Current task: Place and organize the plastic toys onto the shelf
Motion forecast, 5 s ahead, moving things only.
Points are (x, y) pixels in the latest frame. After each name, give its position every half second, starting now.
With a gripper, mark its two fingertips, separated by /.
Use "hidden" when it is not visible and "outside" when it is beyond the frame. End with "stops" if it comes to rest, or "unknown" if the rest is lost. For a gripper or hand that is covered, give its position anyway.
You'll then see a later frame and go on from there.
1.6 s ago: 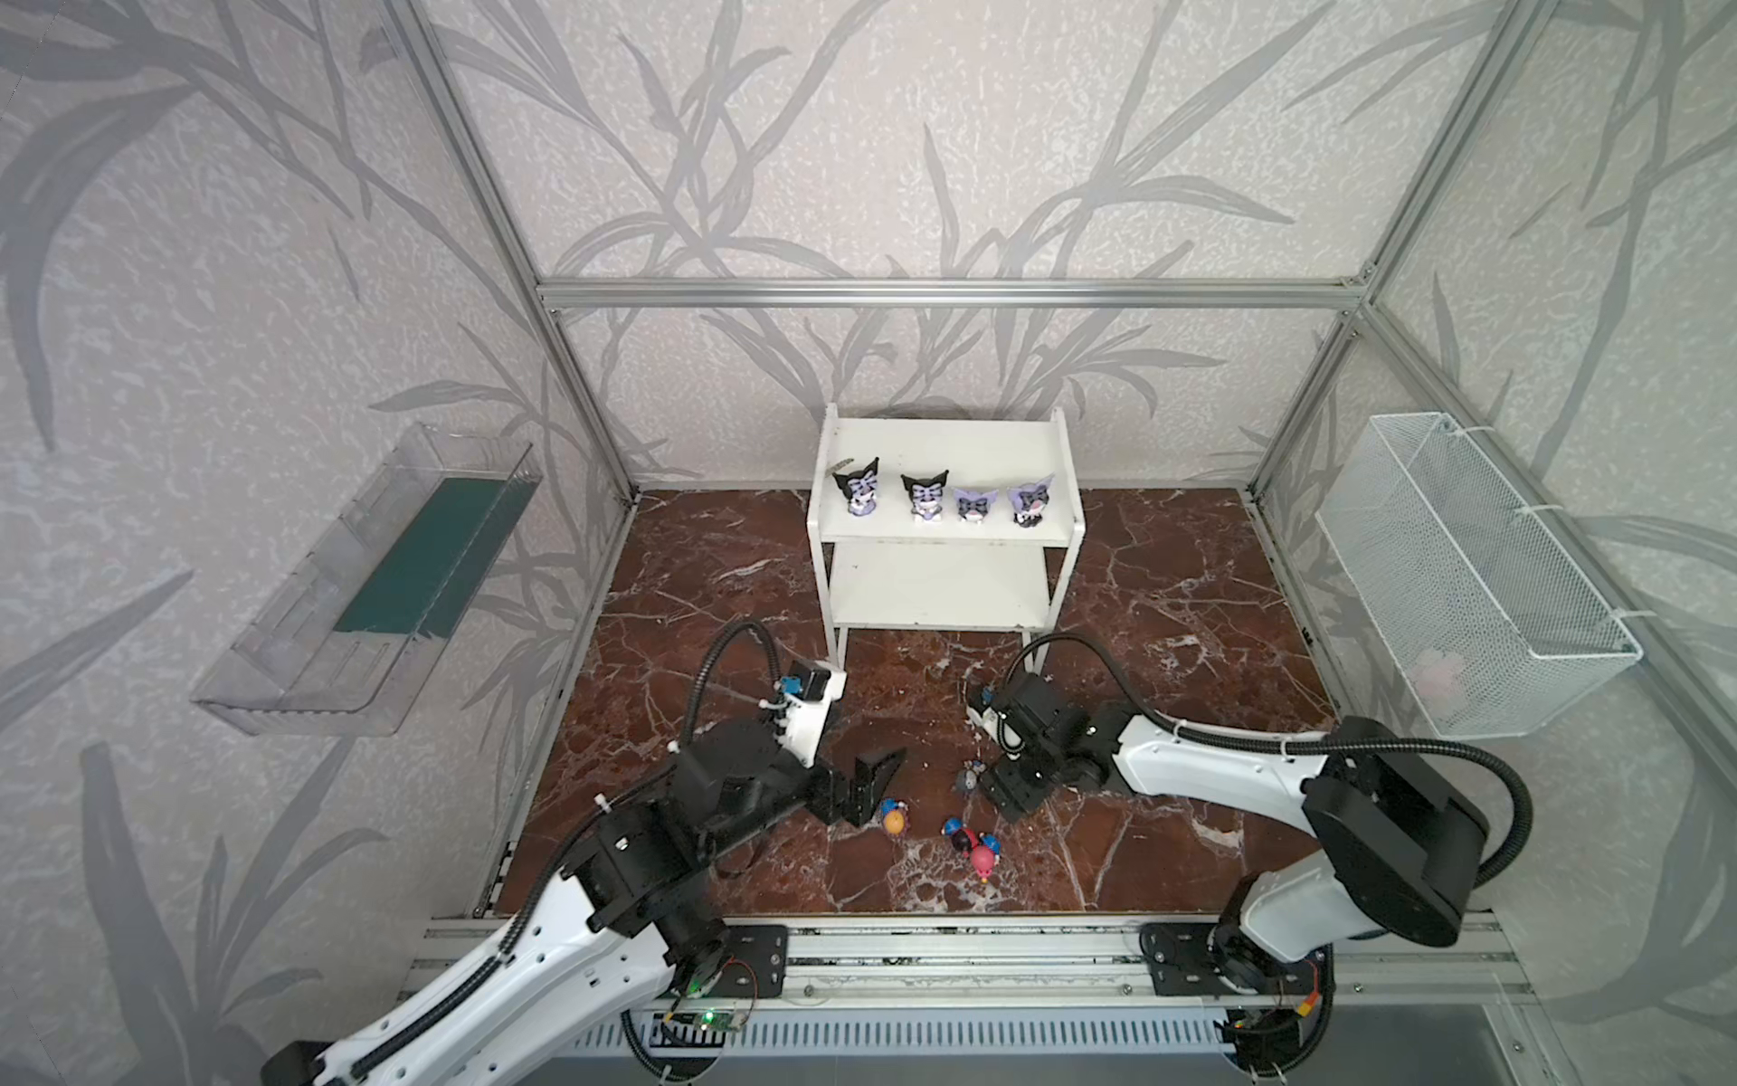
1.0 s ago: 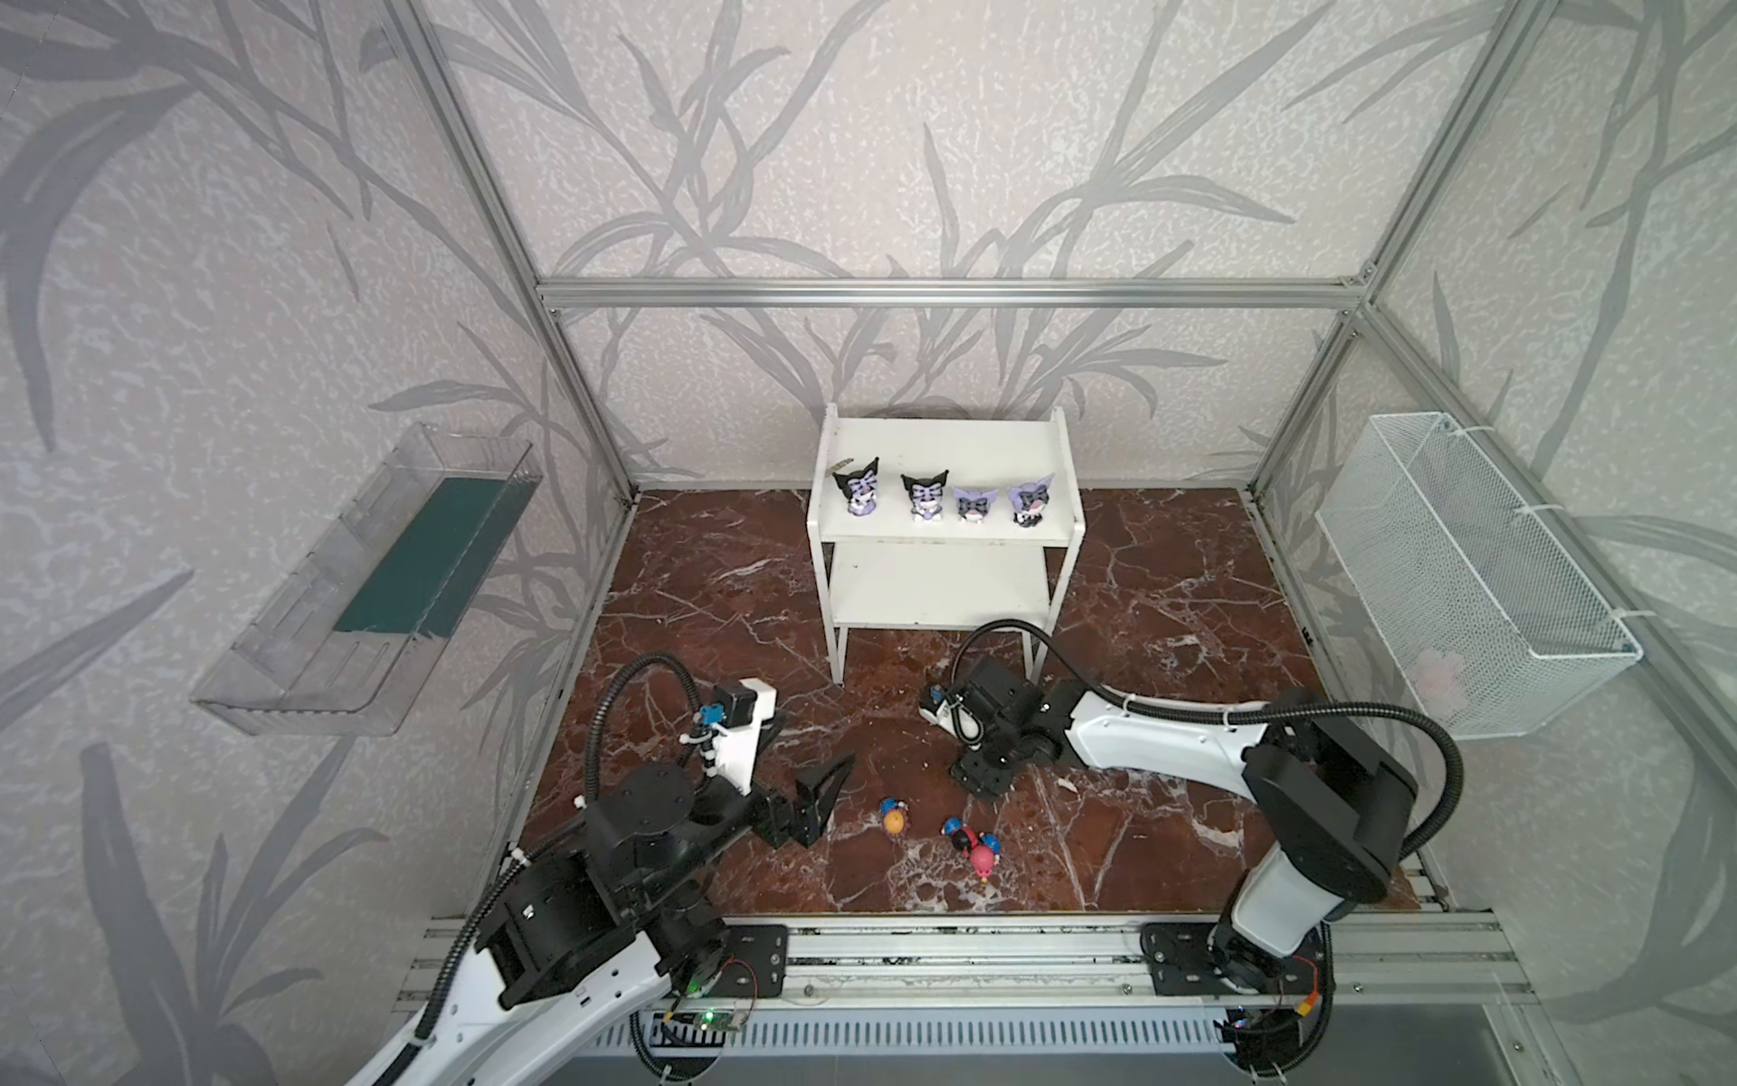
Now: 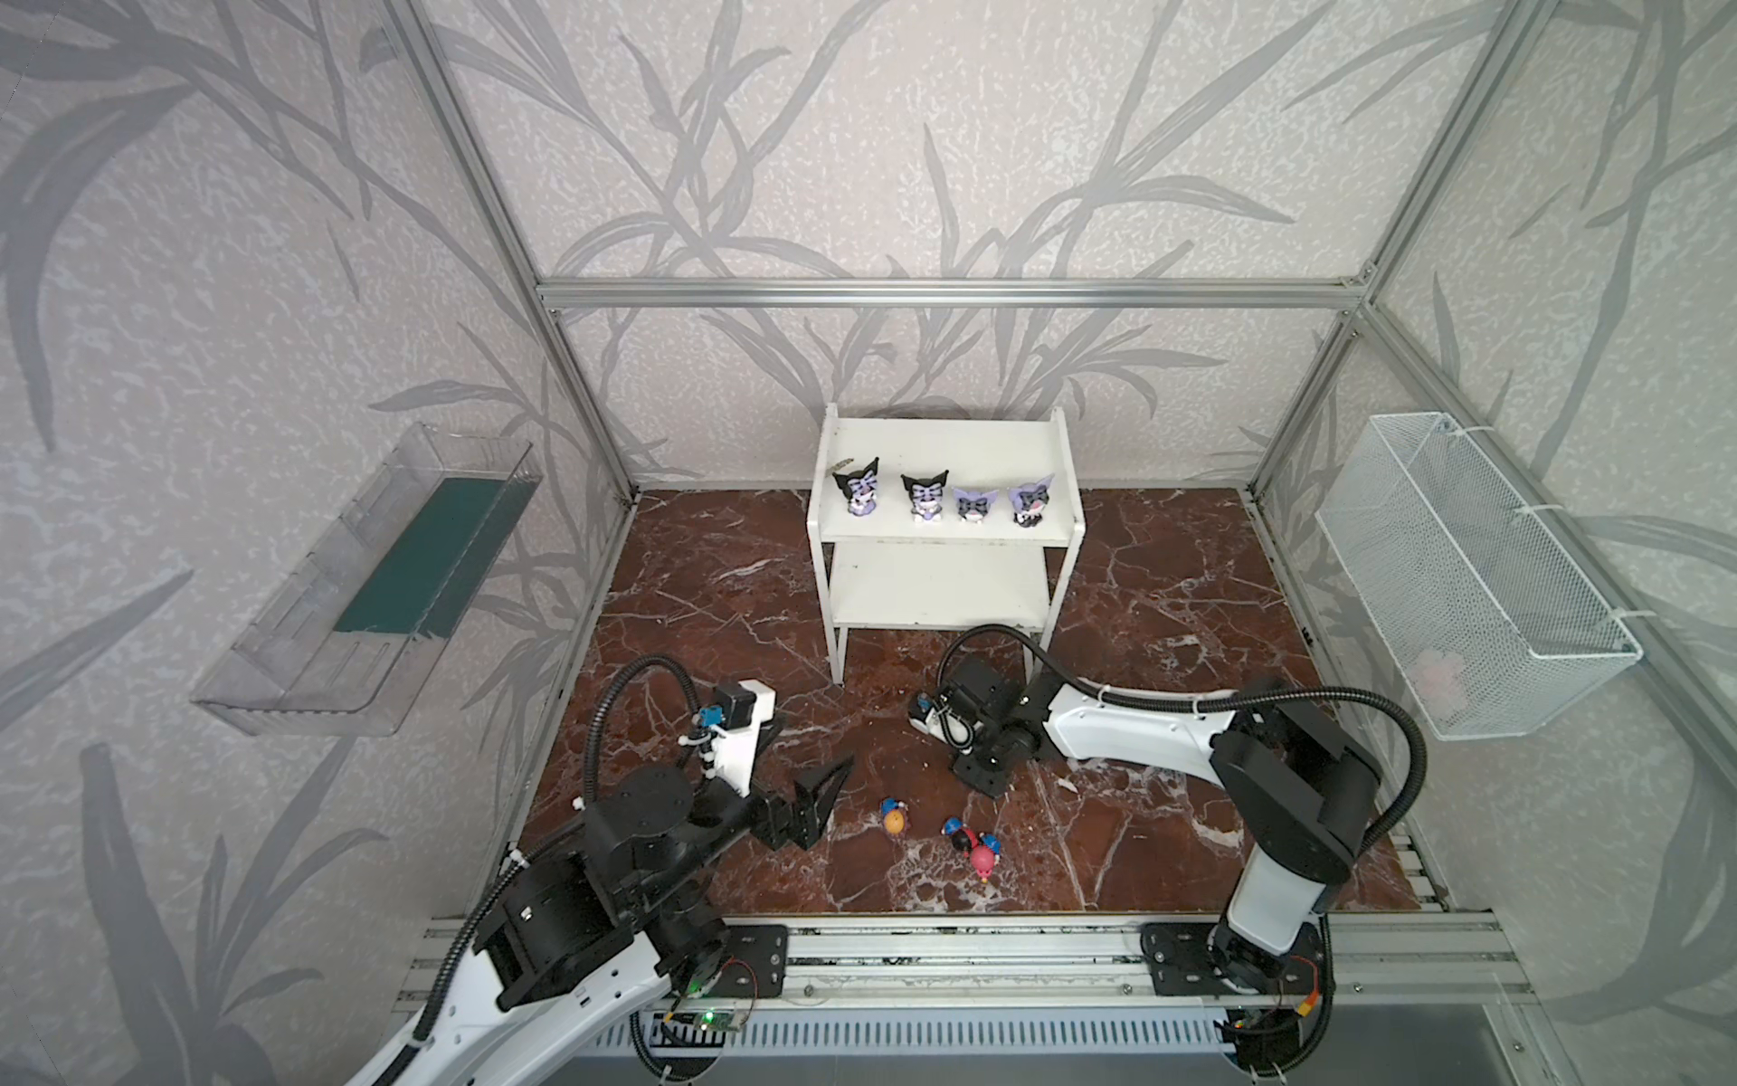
robot's right gripper: (961, 781)/(975, 753) (968, 767)/(980, 752) (977, 774)/(1016, 752) (998, 756)/(1040, 738) (992, 759)/(1033, 741) (982, 765)/(1021, 749) (989, 755)/(1030, 740) (996, 747)/(1038, 734) (984, 758)/(1025, 744) (980, 764)/(1015, 751) (977, 772)/(1008, 758)

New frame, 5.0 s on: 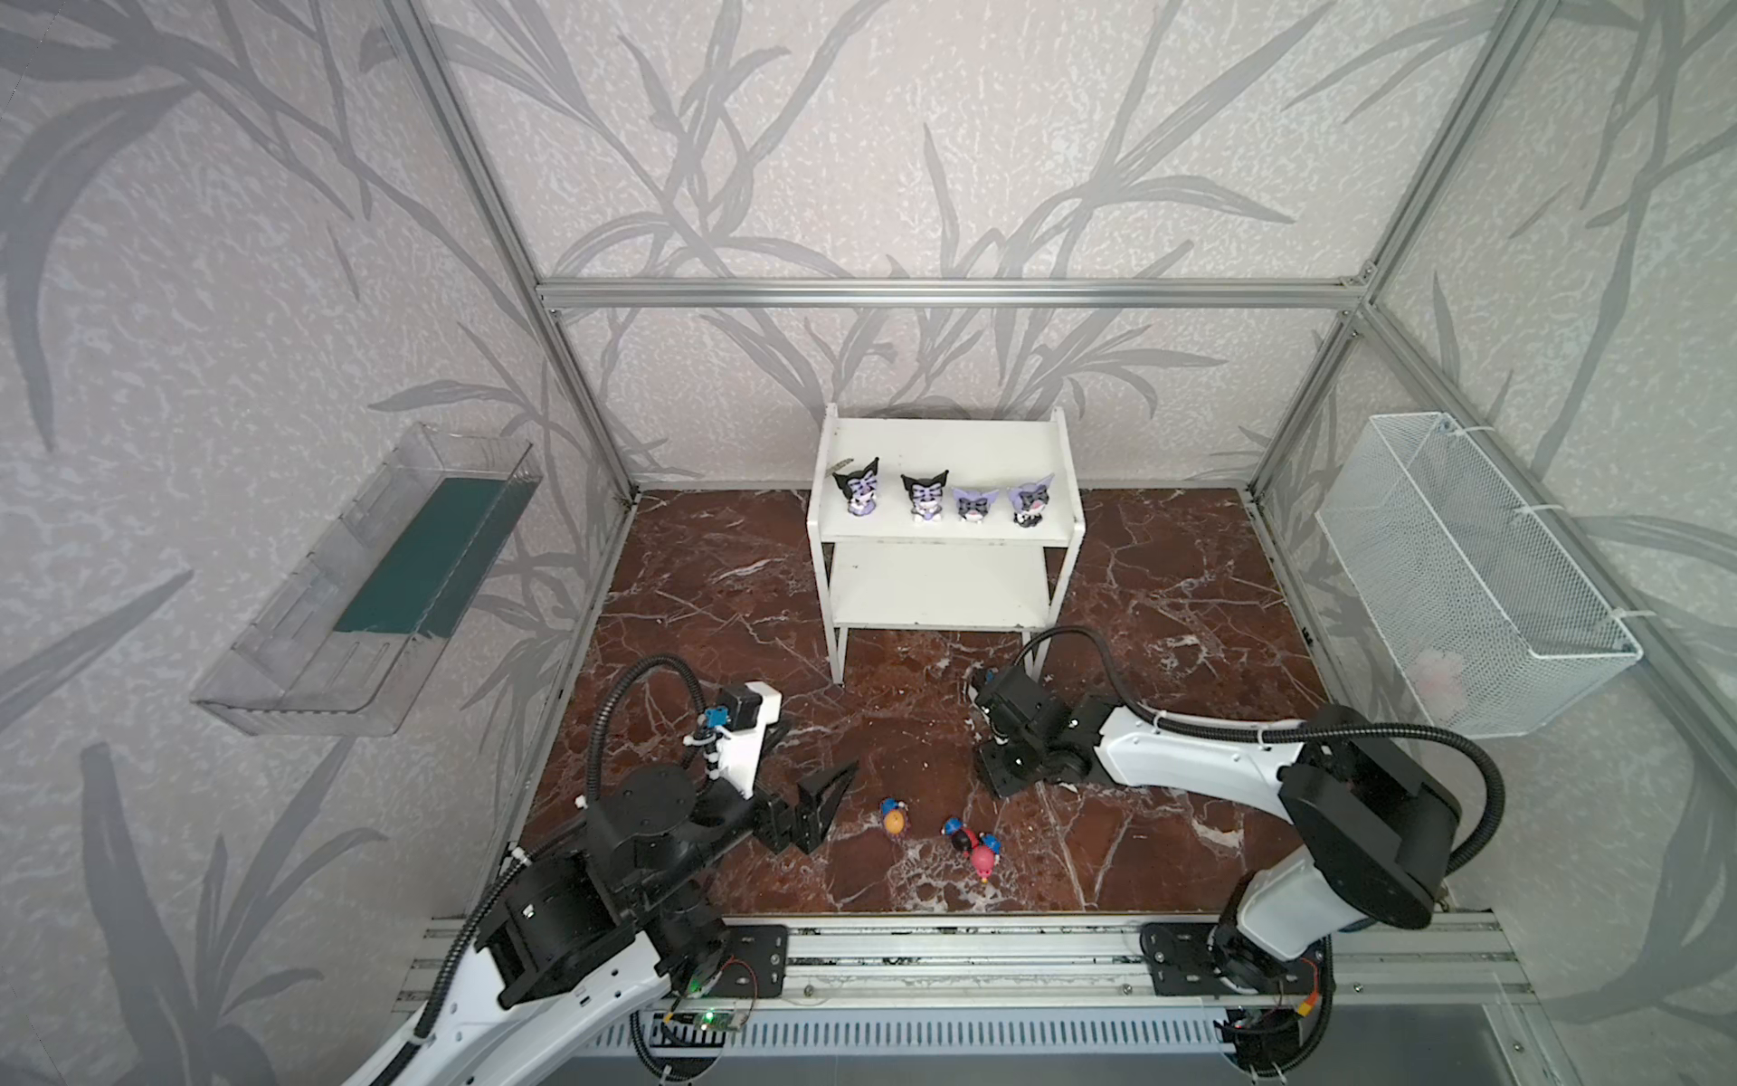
gray toy figure: hidden hidden hidden (923, 681) (891, 665) (871, 621) (868, 592) stops
robot's right gripper: (978, 773)/(1009, 759) (985, 776)/(1009, 764) (971, 763)/(987, 753) (926, 706)/(939, 691) (875, 665)/(887, 646) (854, 618)/(867, 599) (857, 593)/(870, 577) (852, 595)/(867, 576) (848, 600)/(872, 572) (866, 623)/(897, 584) (915, 749)/(942, 696)

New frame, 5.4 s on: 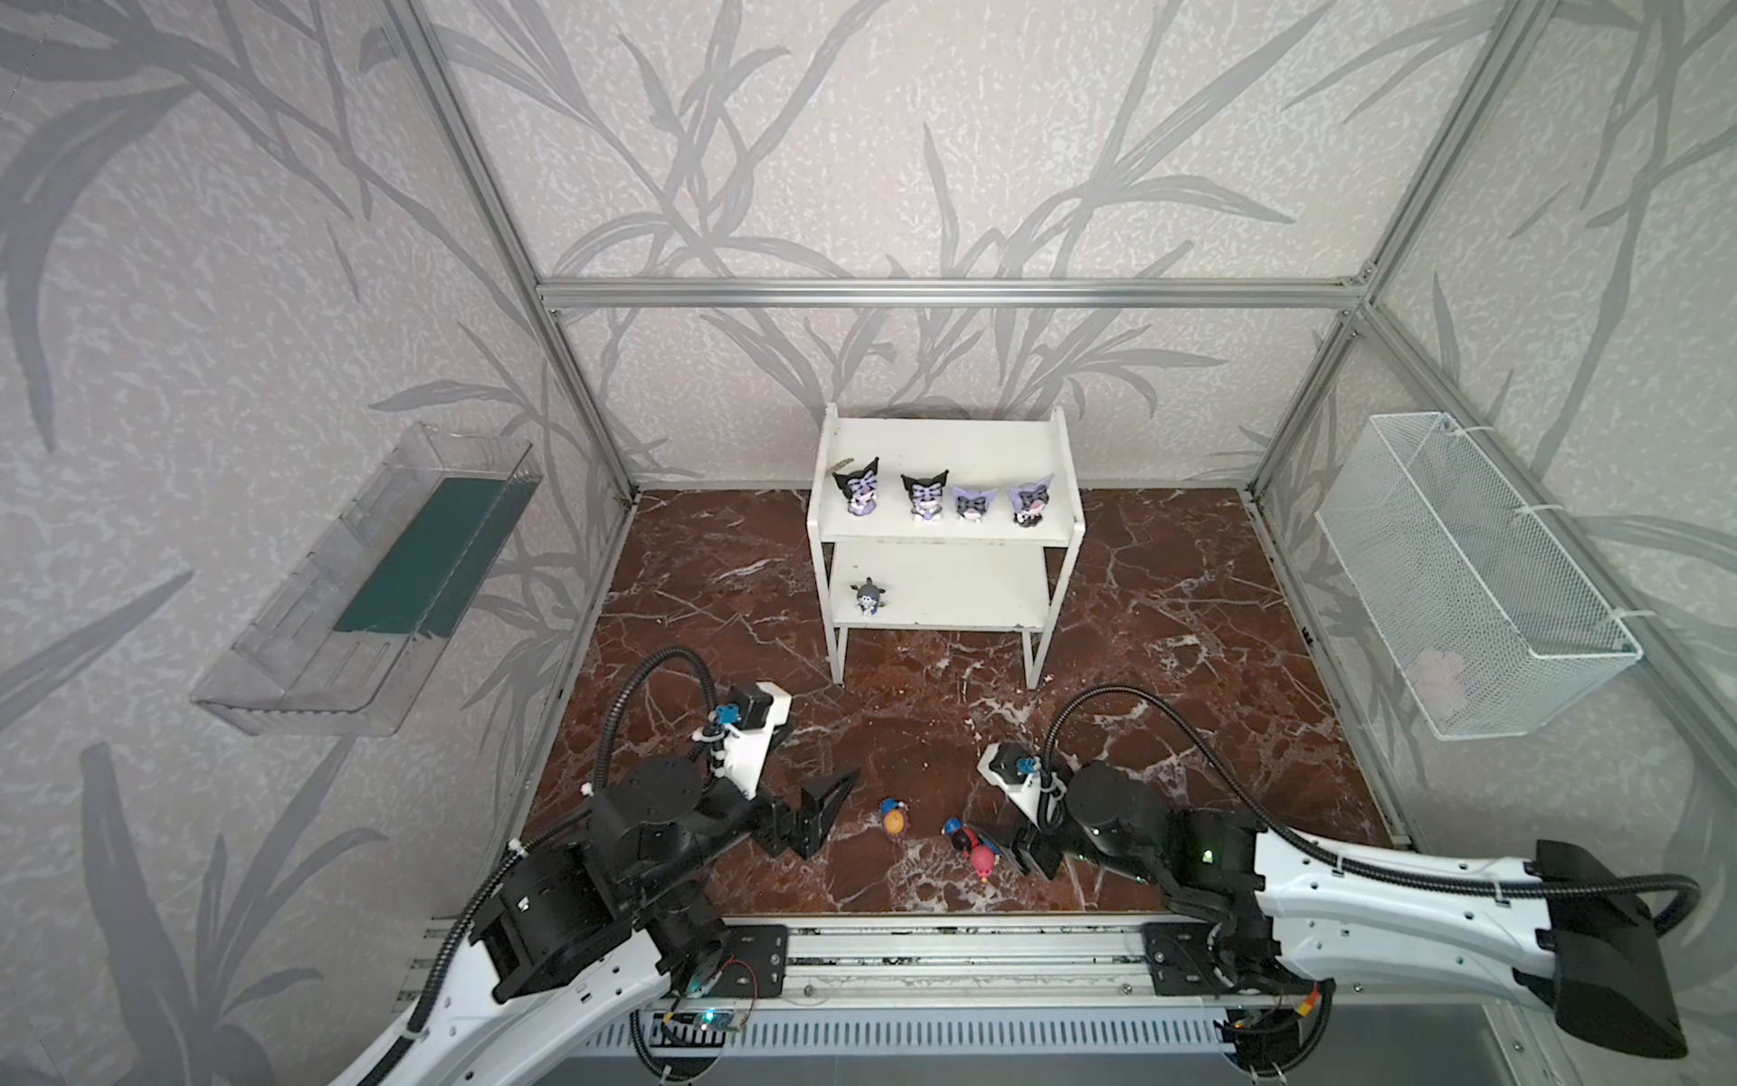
pink toy figure: (982, 855) (971, 852) (944, 844) (942, 844) (947, 837) (961, 824) (969, 819) (971, 817) (969, 817) (991, 815) (1003, 849)
robot's left gripper: (801, 725)/(859, 775) (812, 728)/(869, 779) (810, 728)/(868, 779) (811, 729)/(868, 780) (812, 729)/(869, 780) (860, 741)/(909, 800) (901, 756)/(945, 827) (899, 749)/(945, 820) (899, 753)/(944, 823) (912, 776)/(952, 850) (956, 824)/(967, 914)
robot's right gripper: (971, 824)/(997, 776) (994, 906)/(1021, 868) (922, 876)/(949, 838) (933, 878)/(958, 840) (951, 861)/(963, 842) (984, 830)/(991, 818) (991, 856)/(1003, 839) (971, 851)/(994, 819) (962, 835)/(976, 815) (989, 827)/(1001, 810) (1009, 880)/(1017, 866)

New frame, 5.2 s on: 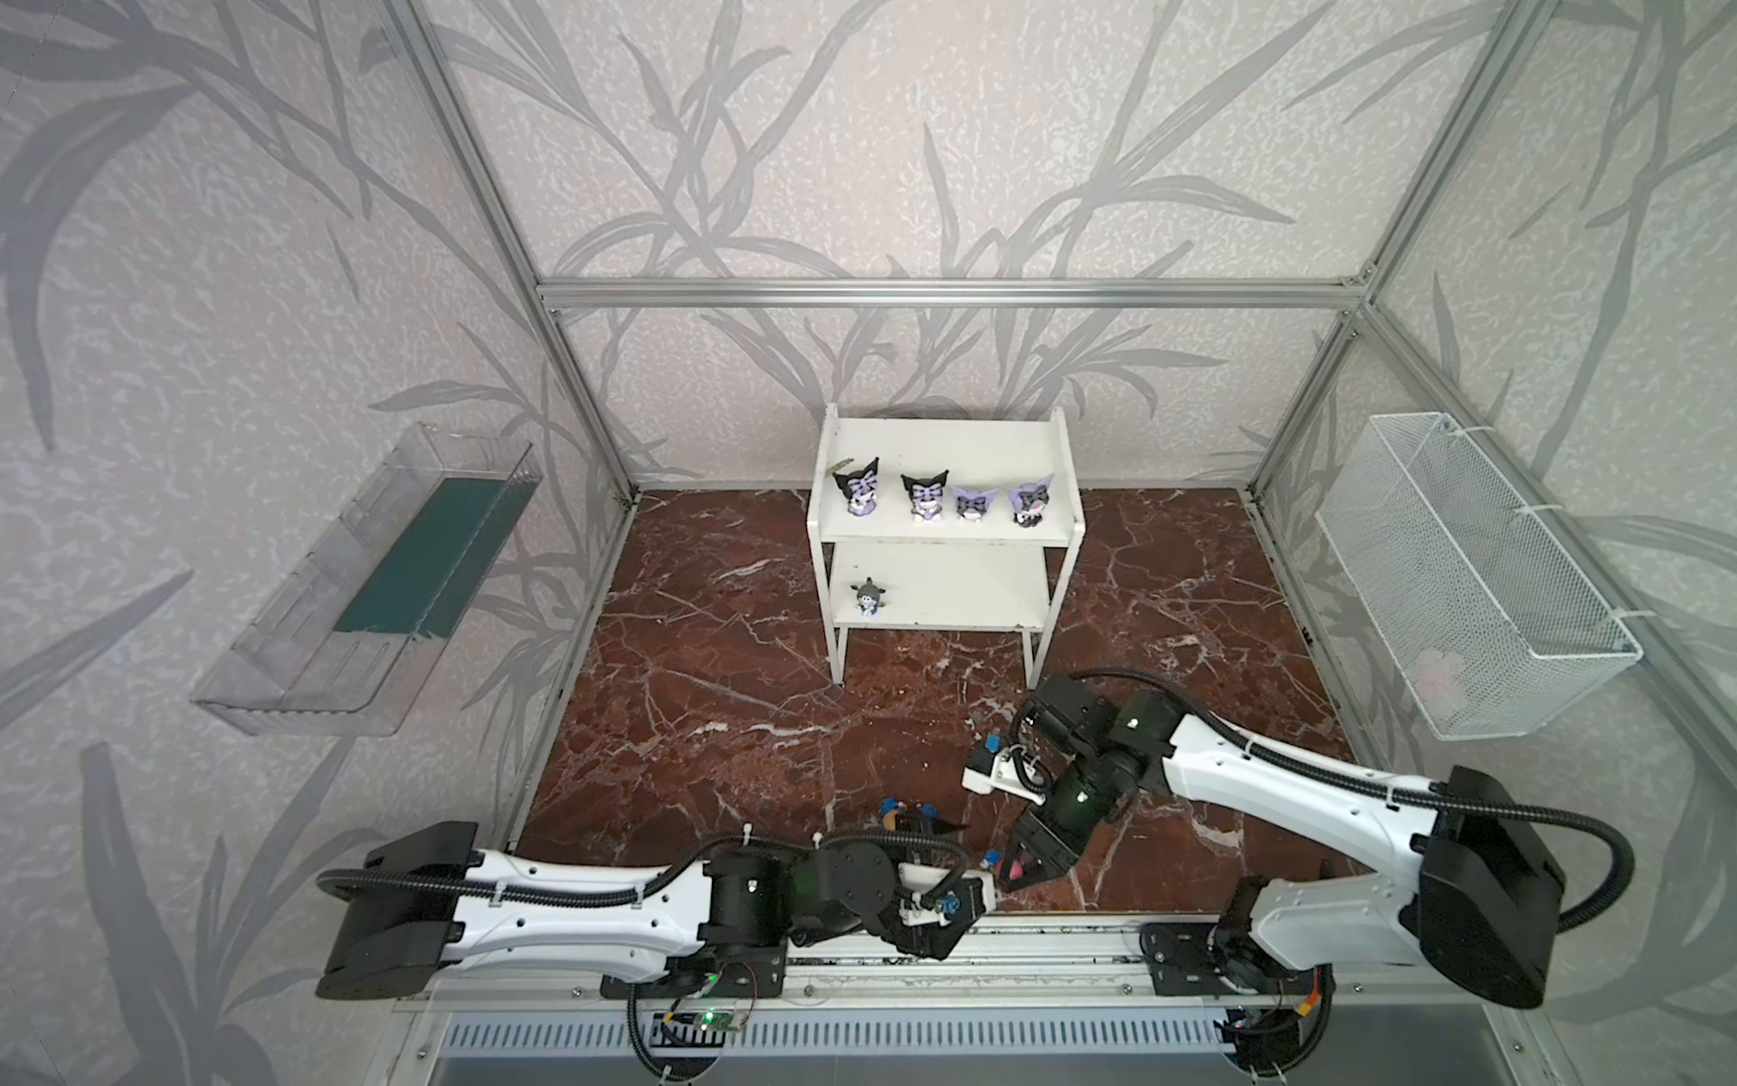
pink toy figure: (1007, 866) (1004, 872) (1007, 874) (1007, 874) (989, 853) (964, 804) (939, 755) (935, 729) (929, 690) (923, 652) (918, 620)
robot's left gripper: (975, 834)/(980, 916) (995, 861)/(995, 909) (1002, 870)/(1002, 900) (999, 875)/(999, 893) (975, 832)/(981, 848) (946, 781)/(955, 793) (939, 766)/(948, 775) (935, 762)/(944, 770) (875, 727)/(934, 766) (801, 699)/(874, 731) (777, 713)/(849, 756)
robot's right gripper: (1003, 888)/(1011, 877) (1002, 895)/(1008, 884) (1003, 902)/(1009, 891) (1000, 899)/(1009, 889) (992, 837)/(1005, 807) (979, 788)/(996, 751) (940, 765)/(953, 731) (923, 754)/(927, 739) (917, 708)/(925, 693) (907, 652)/(920, 638) (902, 618)/(916, 605)

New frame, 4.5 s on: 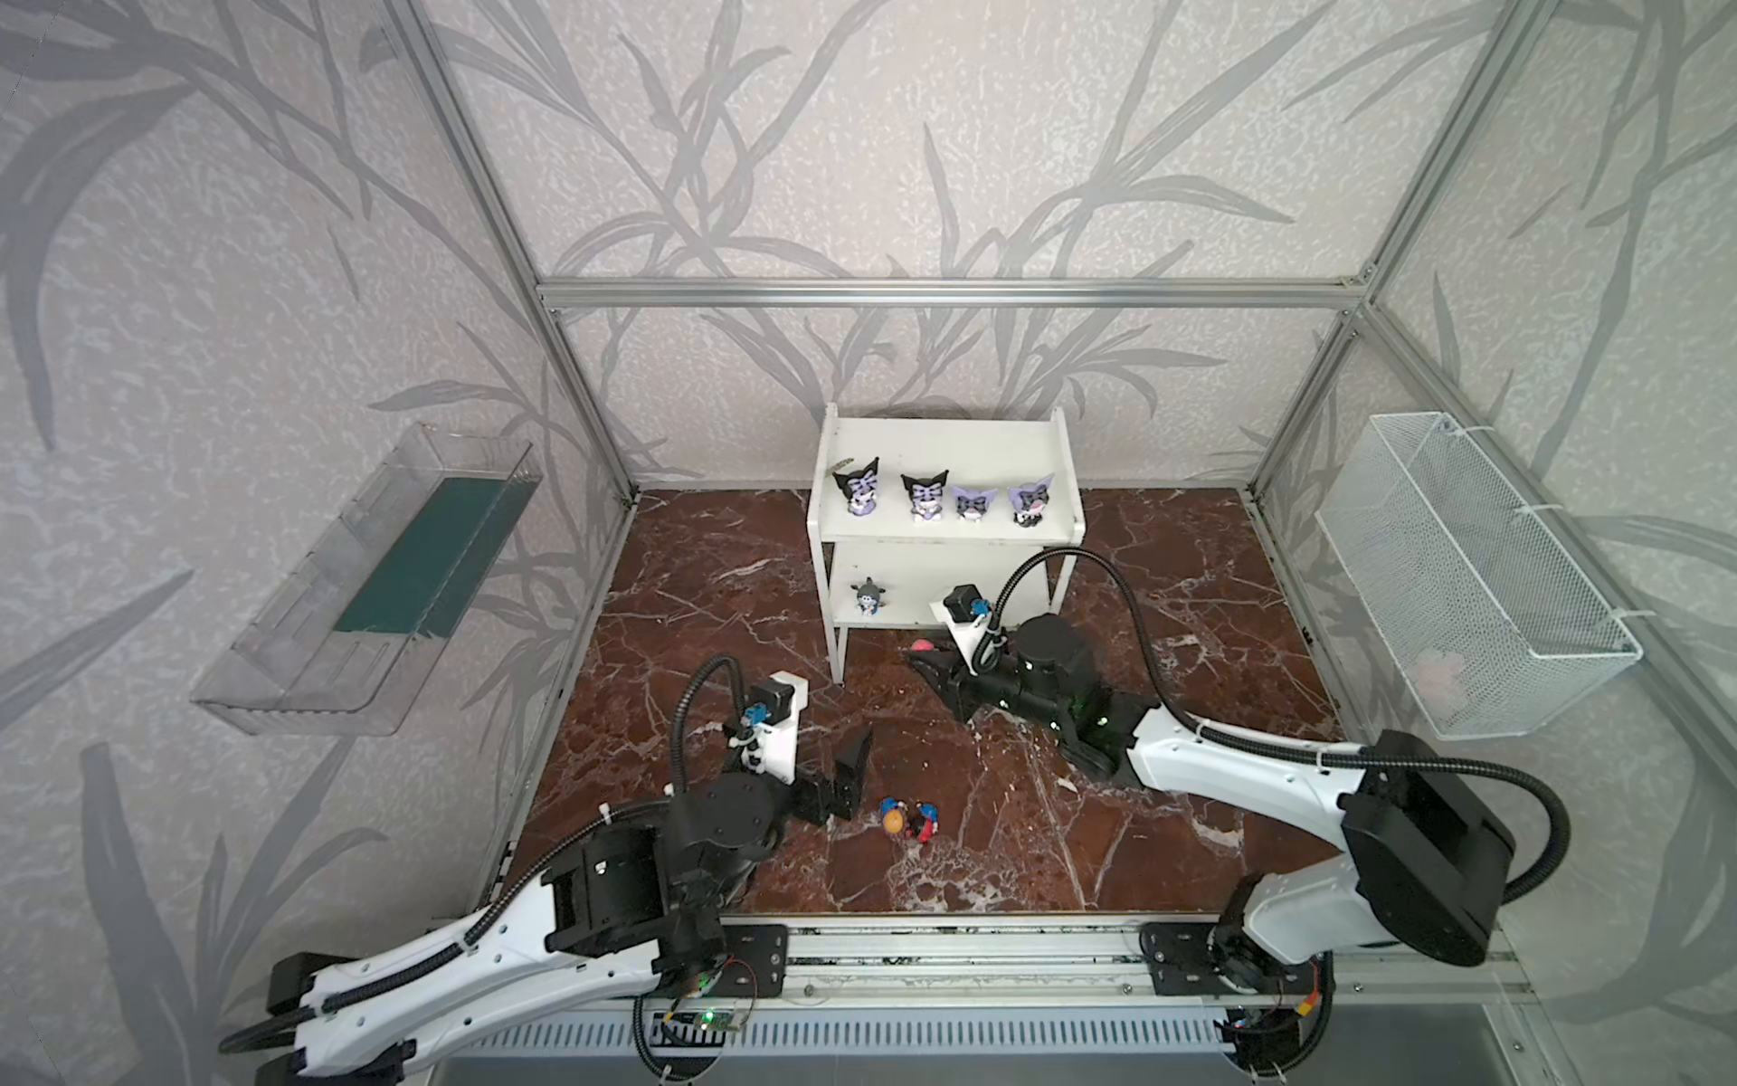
pink toy figure: (923, 652) (918, 620) (912, 608) stops
robot's left gripper: (801, 699)/(874, 731) (777, 713)/(849, 756) stops
robot's right gripper: (907, 652)/(920, 638) (902, 618)/(916, 605) (899, 606)/(914, 594) (900, 597)/(915, 586) (900, 595)/(916, 584) (895, 598)/(920, 581) (902, 601)/(935, 579) (919, 614)/(955, 589) (924, 616)/(960, 592) (925, 603)/(962, 581) (927, 602)/(964, 580)

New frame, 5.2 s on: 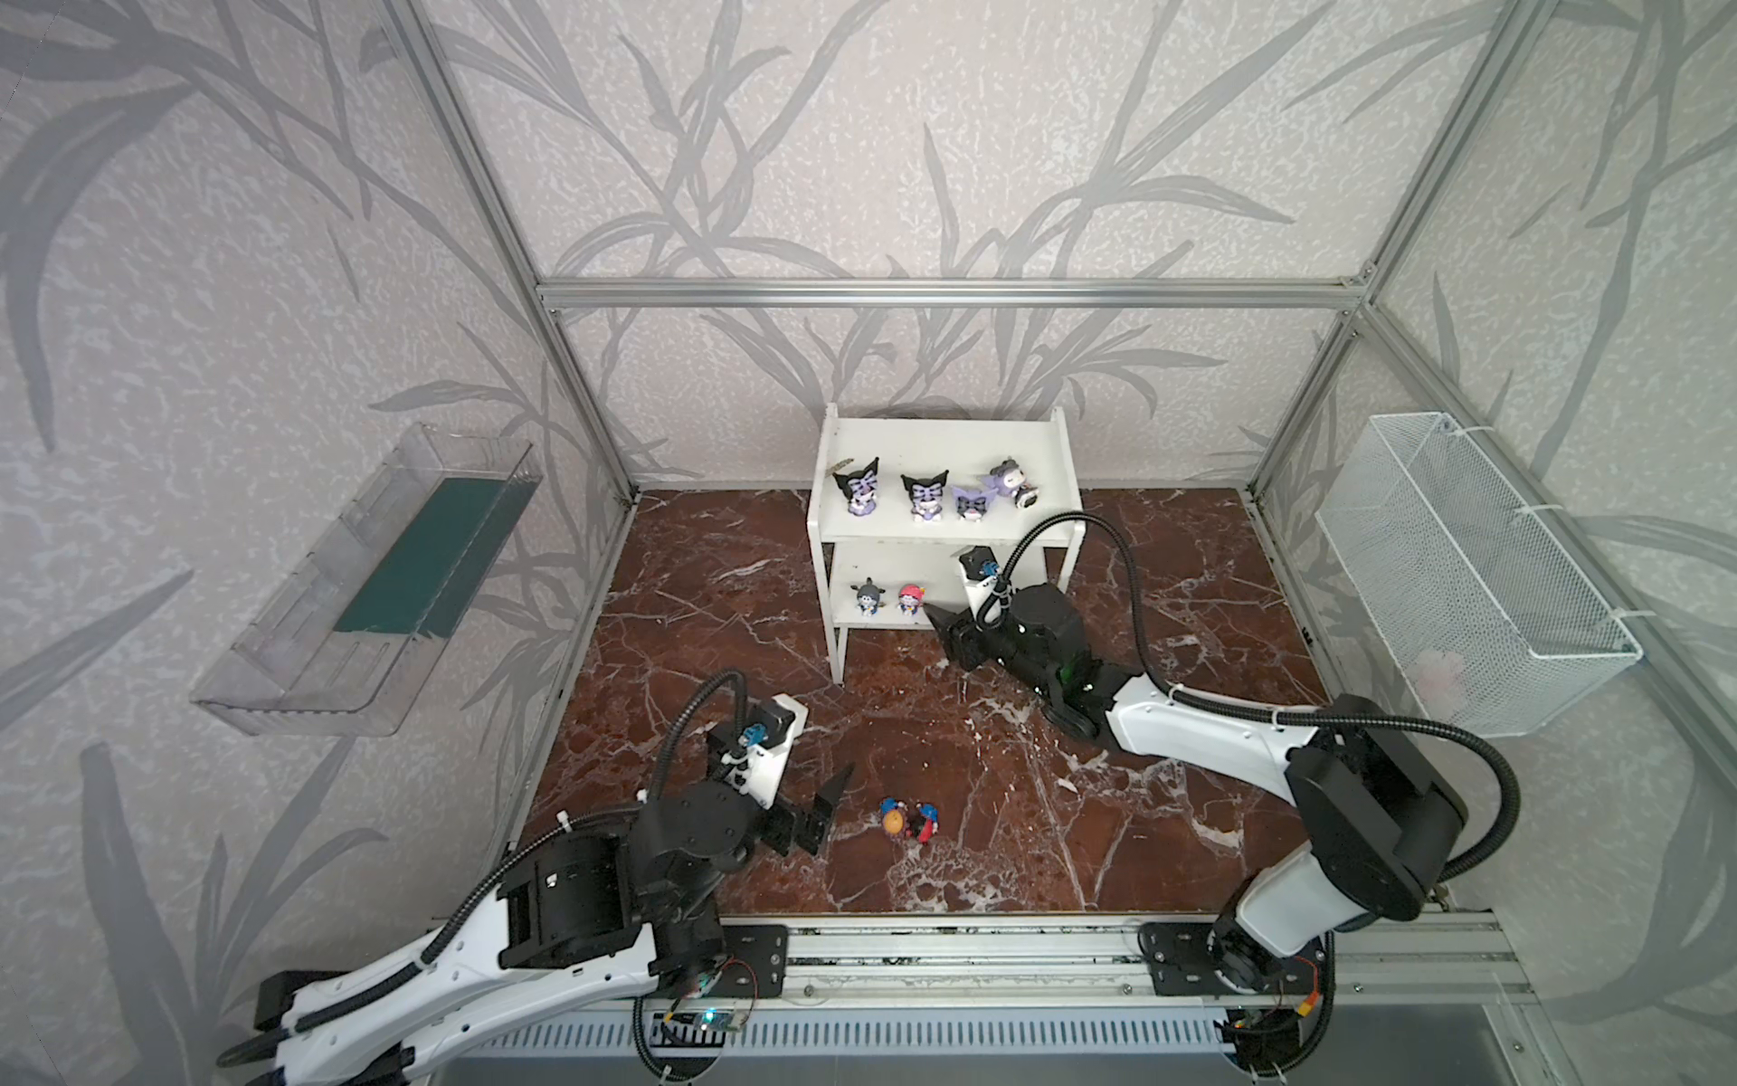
robot's left gripper: (786, 718)/(855, 768) (791, 718)/(859, 768) (802, 719)/(868, 771) (800, 720)/(866, 772) (829, 725)/(892, 780) (898, 757)/(939, 823) (923, 774)/(956, 830) (914, 787)/(947, 834) (917, 792)/(943, 827) (931, 770)/(960, 806) (913, 776)/(943, 819)
robot's right gripper: (927, 605)/(964, 582) (938, 694)/(969, 660) (936, 857)/(956, 810) (913, 847)/(937, 803) (966, 812)/(995, 775) (998, 798)/(1032, 767) (1034, 770)/(1081, 745) stops

